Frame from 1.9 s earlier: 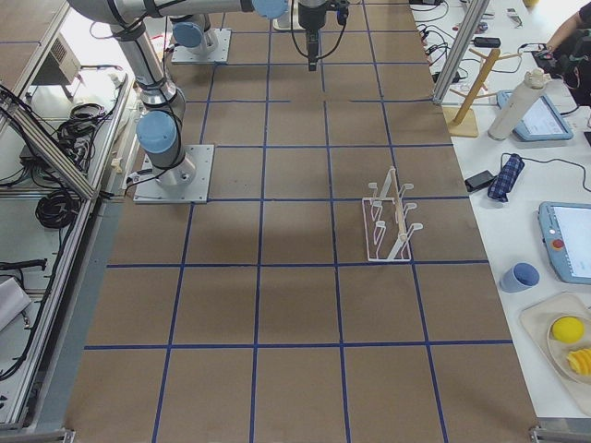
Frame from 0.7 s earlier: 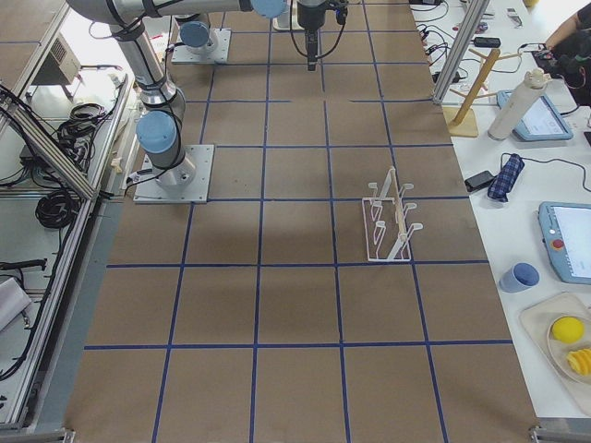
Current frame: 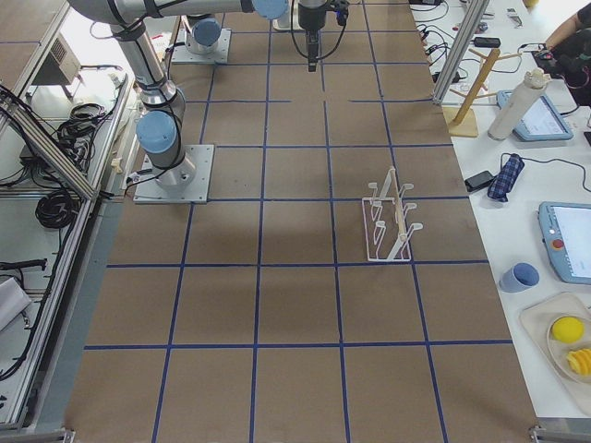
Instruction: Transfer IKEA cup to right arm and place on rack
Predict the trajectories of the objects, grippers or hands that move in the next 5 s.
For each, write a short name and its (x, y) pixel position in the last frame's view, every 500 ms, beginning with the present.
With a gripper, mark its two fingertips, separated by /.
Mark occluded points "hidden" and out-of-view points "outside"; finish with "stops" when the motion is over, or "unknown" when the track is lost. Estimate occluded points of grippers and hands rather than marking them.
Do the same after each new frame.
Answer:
robot's left gripper: outside outside outside outside/(312, 7) (316, 5)/(311, 12) (316, 8)/(311, 13) (315, 10)/(311, 15) (312, 14)/(312, 14) (320, 8)/(319, 8) (331, 4)/(331, 4) (333, 2)/(333, 1)

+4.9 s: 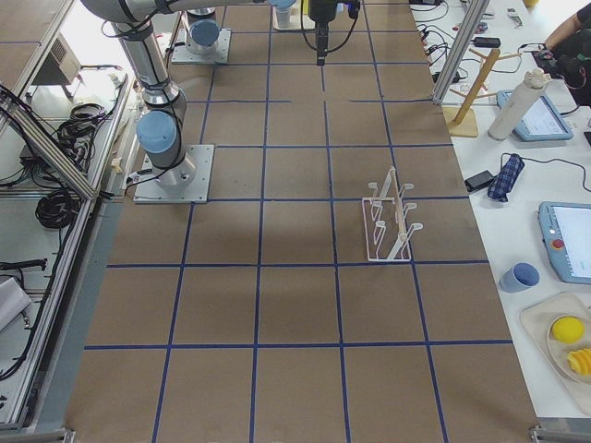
robot's left gripper: (333, 3)/(333, 3) outside (320, 3)/(321, 2) (314, 4)/(314, 3) (311, 10)/(311, 9) stops
robot's right gripper: (320, 48)/(321, 66) (327, 64)/(328, 83) (324, 87)/(325, 113) (311, 73)/(305, 104) (316, 39)/(303, 69) (327, 15)/(313, 44) (328, 2)/(313, 30) (325, 2)/(308, 29) (324, 2)/(306, 28) outside/(303, 24) outside/(303, 21)

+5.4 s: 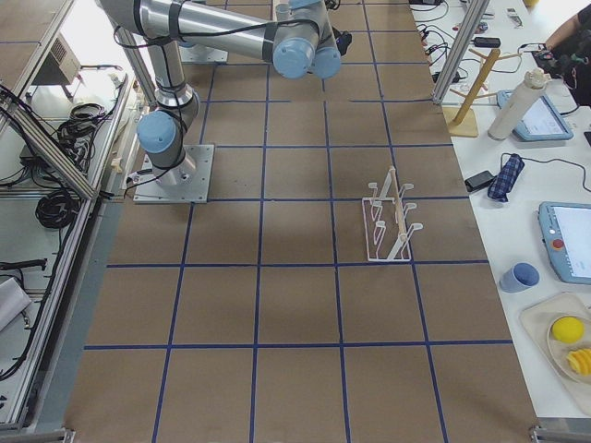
light blue cup: hidden hidden hidden hidden hidden (323, 60) (341, 90) (356, 120) (369, 147) (372, 161) (375, 174)
robot's left gripper: (309, 14)/(309, 14) (309, 14)/(309, 13) (308, 13)/(310, 11) (309, 16)/outside (316, 22)/(333, 9) (325, 16)/(339, 13) outside/(325, 5) outside outside/(303, 1) outside/(299, 0) outside
robot's right gripper: outside/(304, 21) outside/(309, 16) outside/(310, 16) outside/(313, 15) (326, 15)/(316, 36) (327, 49)/(325, 68) (350, 84)/(352, 99) (368, 120)/(370, 133) (370, 150)/(371, 164) (372, 158)/(374, 173) (374, 171)/(377, 185)

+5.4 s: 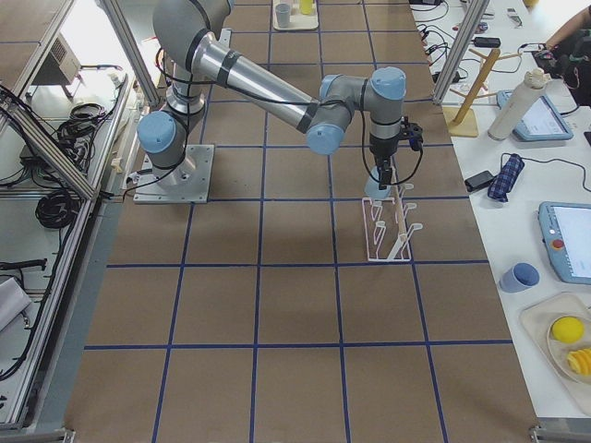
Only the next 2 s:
robot's right gripper: (378, 175)/(381, 190) (385, 162)/(390, 183) (370, 116)/(376, 136) (342, 65)/(348, 83) (323, 47)/(331, 64)

